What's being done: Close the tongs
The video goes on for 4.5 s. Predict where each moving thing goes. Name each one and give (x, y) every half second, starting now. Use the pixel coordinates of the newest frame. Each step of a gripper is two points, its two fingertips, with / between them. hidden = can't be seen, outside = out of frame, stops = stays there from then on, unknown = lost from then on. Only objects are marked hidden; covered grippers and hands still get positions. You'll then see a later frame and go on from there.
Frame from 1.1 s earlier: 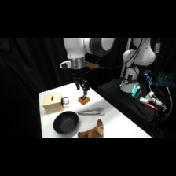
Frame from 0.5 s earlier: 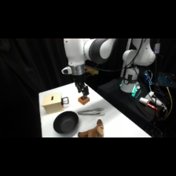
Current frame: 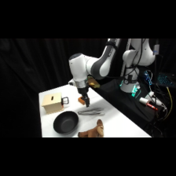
black robot gripper: (84, 101)/(88, 107) (85, 105)/(88, 111) (87, 110)/(89, 115) (88, 114)/(89, 118) (88, 115)/(89, 118) (89, 114)/(90, 119) (90, 114)/(93, 121) (89, 107)/(92, 114) (87, 101)/(90, 108) (85, 97)/(89, 103)

